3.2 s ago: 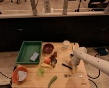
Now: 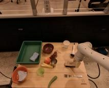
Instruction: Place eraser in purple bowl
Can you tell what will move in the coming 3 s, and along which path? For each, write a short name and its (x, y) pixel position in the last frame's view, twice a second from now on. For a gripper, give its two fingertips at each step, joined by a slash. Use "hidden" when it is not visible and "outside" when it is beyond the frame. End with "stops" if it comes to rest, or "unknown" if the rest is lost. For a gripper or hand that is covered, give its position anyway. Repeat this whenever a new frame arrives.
robot's right gripper: (75, 65)/(74, 63) (77, 67)/(74, 62) (79, 70)/(74, 59) (79, 70)/(73, 60) (78, 71)/(73, 60) (75, 70)/(71, 60) (74, 68)/(72, 63)

